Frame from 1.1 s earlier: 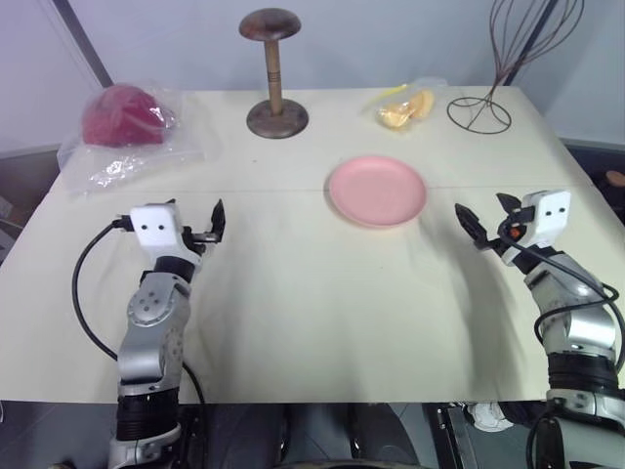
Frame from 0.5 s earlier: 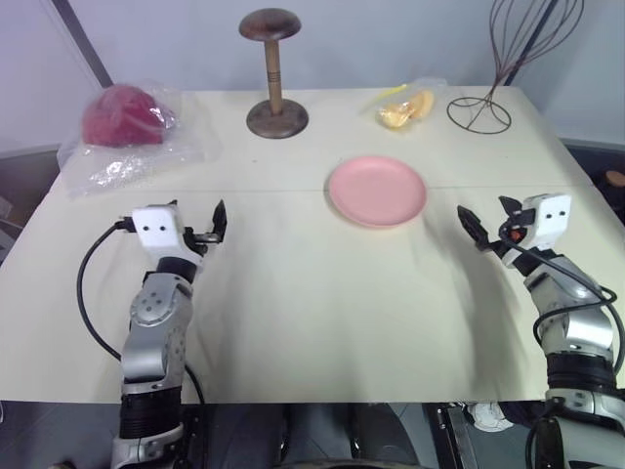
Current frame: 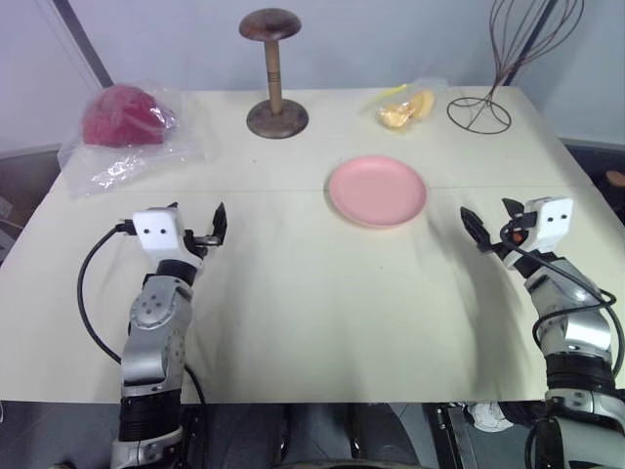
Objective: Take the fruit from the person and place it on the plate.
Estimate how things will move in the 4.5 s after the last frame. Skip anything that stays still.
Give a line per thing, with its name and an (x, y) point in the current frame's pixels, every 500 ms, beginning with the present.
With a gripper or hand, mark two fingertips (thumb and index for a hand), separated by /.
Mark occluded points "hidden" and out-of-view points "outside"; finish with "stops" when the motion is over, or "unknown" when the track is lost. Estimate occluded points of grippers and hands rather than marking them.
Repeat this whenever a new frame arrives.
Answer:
yellow-red mango: hidden hidden (468, 89) (461, 111) (463, 113) (465, 113) (467, 115) (471, 122) (453, 134) (388, 172)
left gripper: (177, 202)/(222, 202) (178, 202)/(224, 202) (178, 202)/(224, 203) (181, 202)/(227, 205) (203, 186)/(244, 200) (240, 180)/(274, 205) (269, 177)/(298, 211) (269, 186)/(298, 220) (270, 192)/(299, 227) (263, 187)/(294, 219)
right gripper: (461, 207)/(502, 198) (462, 207)/(503, 199) (462, 207)/(504, 199) (462, 206)/(504, 199) (458, 185)/(499, 175) (453, 157)/(493, 145) (447, 135)/(487, 120) (443, 131)/(483, 114) (428, 142)/(465, 125) (368, 178)/(397, 164)
person's hand: outside outside (478, 58)/(436, 92) (474, 81)/(419, 111) (475, 83)/(419, 115) (476, 83)/(420, 117) (478, 85)/(420, 120) (484, 93)/(432, 124) (494, 104)/(481, 109) outside

